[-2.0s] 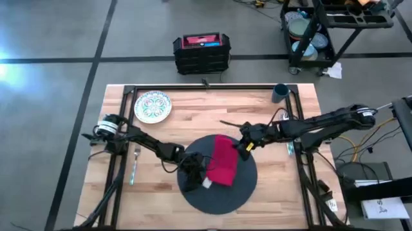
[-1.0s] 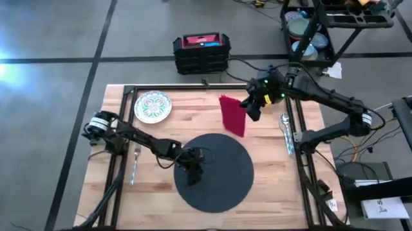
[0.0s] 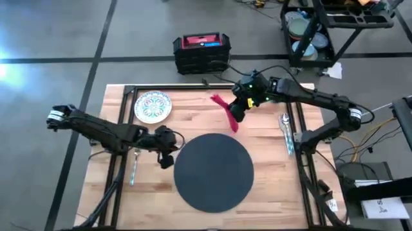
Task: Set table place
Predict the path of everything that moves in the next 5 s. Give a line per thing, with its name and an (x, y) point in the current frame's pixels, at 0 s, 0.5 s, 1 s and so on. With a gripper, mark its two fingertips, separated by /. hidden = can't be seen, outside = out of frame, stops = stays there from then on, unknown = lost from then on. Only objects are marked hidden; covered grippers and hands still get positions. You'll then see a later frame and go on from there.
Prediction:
red folded cloth napkin: (227, 113) (225, 114) (223, 114) (219, 118) (211, 126) (203, 135) (206, 135) (206, 135) (193, 141) (174, 150) (173, 151)
left gripper: (173, 154)/(176, 148) (174, 155)/(177, 149) (175, 156)/(178, 150) (177, 156)/(179, 150) (179, 154)/(182, 148) (182, 151)/(185, 146) (188, 144)/(195, 140) (191, 141)/(198, 137) (181, 146)/(186, 143) (173, 156)/(179, 151) (178, 149)/(184, 144)
right gripper: (227, 107)/(228, 108) (220, 109)/(221, 111) (214, 111)/(215, 113) (209, 116)/(211, 118) (208, 127)/(209, 129) (206, 137)/(208, 140) (214, 140)/(217, 144) (221, 143)/(224, 148) (226, 147)/(229, 151) (229, 147)/(232, 150) (222, 144)/(225, 147)

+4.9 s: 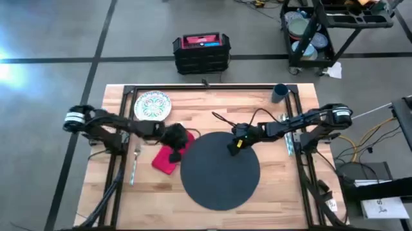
left gripper: (179, 151)/(185, 146) (174, 141)/(180, 135) (167, 151)/(172, 143) (170, 151)/(174, 144) (172, 151)/(176, 146) (174, 151)/(178, 147) (173, 151)/(177, 147) (172, 147)/(175, 143) (167, 145)/(170, 142) (161, 147)/(164, 143) (160, 147)/(163, 143)
right gripper: (227, 144)/(230, 148) (201, 141)/(204, 144) (191, 135)/(194, 138) (189, 136)/(192, 139) (188, 137)/(190, 140) (186, 137)/(189, 141) (187, 137)/(189, 141) (187, 135)/(190, 138) stops

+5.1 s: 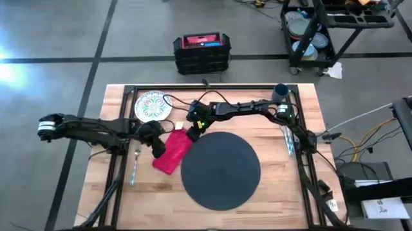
red folded cloth napkin: (173, 151) (173, 151) (173, 151) (173, 151) (171, 153) (165, 160) (165, 160) (165, 160) (168, 163) (170, 165) (171, 165)
left gripper: (162, 146)/(165, 142) (161, 149)/(164, 145) (164, 151)/(167, 147) (172, 147)/(176, 144) (171, 143)/(174, 140) (163, 149)/(167, 146) (163, 152)/(167, 148) (159, 159)/(163, 154) (160, 165)/(162, 160) stops
right gripper: (186, 133)/(189, 136) (185, 134)/(188, 138) (185, 136)/(188, 139) (188, 143)/(191, 146) (195, 147)/(198, 151) (197, 146)/(201, 149) (193, 140)/(197, 143) (187, 139)/(190, 142) (181, 144)/(184, 147) stops

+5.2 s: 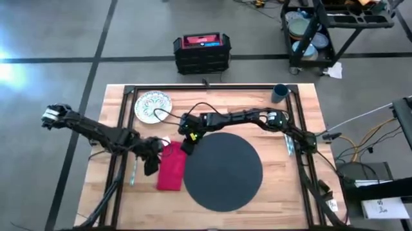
red folded cloth napkin: (171, 166) (172, 165) (171, 166) (171, 166) (171, 166) (171, 165) (172, 165) (172, 164) (170, 161) (167, 159) (164, 158)
left gripper: (160, 161)/(162, 156) (161, 158)/(163, 154) (162, 155)/(164, 151) (162, 154)/(164, 150) (157, 166)/(161, 163) (158, 177)/(161, 173) (161, 186)/(163, 180) (162, 187)/(164, 183) (161, 182)/(162, 179) (160, 176)/(161, 173) (159, 170)/(160, 167)
right gripper: (180, 147)/(183, 150) (180, 149)/(183, 152) (179, 160)/(182, 163) (179, 148)/(182, 151) (181, 148)/(184, 151) (186, 155)/(189, 158) (192, 163)/(195, 165) (193, 164)/(197, 167) (195, 165)/(198, 168) (198, 160)/(200, 163) (201, 154)/(203, 157)

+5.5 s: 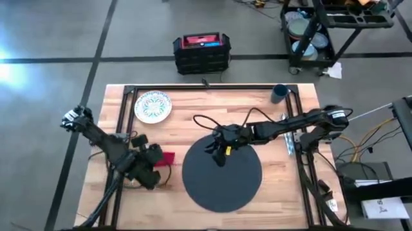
red folded cloth napkin: (161, 157) (160, 147) (160, 140) (161, 139) (160, 143) (159, 152) (158, 157) (158, 158) (157, 169) (156, 177) (156, 177)
left gripper: (158, 164)/(159, 161) (159, 134)/(160, 131) (160, 124)/(161, 122) (161, 132)/(163, 125) (159, 150)/(161, 144) (156, 168)/(158, 162) (156, 174)/(157, 169) (158, 165)/(160, 160) (158, 174)/(160, 170) (157, 175)/(159, 170) (157, 165)/(159, 160)
right gripper: (205, 148)/(206, 151) (205, 144)/(207, 148) (205, 143)/(207, 146) (204, 142)/(206, 146) (206, 141)/(208, 145) (207, 143)/(209, 146) (207, 144)/(209, 148) (207, 145)/(209, 148) (207, 146)/(209, 149) (209, 142)/(211, 145) (210, 132)/(213, 136)

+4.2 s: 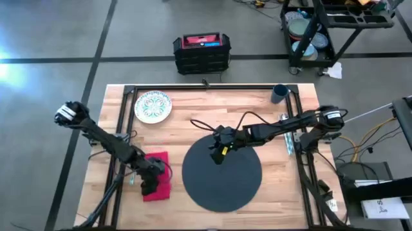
left gripper: (158, 180)/(160, 176) (157, 171)/(159, 166) (157, 162)/(159, 156) (161, 160)/(164, 155) (167, 161)/(169, 156) (175, 151)/(177, 145) (167, 151)/(170, 145) (161, 157)/(164, 152) (162, 162)/(166, 157) (163, 162)/(167, 158) (165, 165)/(168, 161)
right gripper: (208, 147)/(210, 150) (209, 138)/(212, 141) (211, 129)/(213, 132) (208, 128)/(211, 130) (204, 128)/(207, 130) (180, 131)/(183, 133) (173, 133)/(176, 136) (187, 129)/(190, 130) (197, 119)/(200, 121) (200, 118)/(203, 120) (201, 119)/(204, 120)

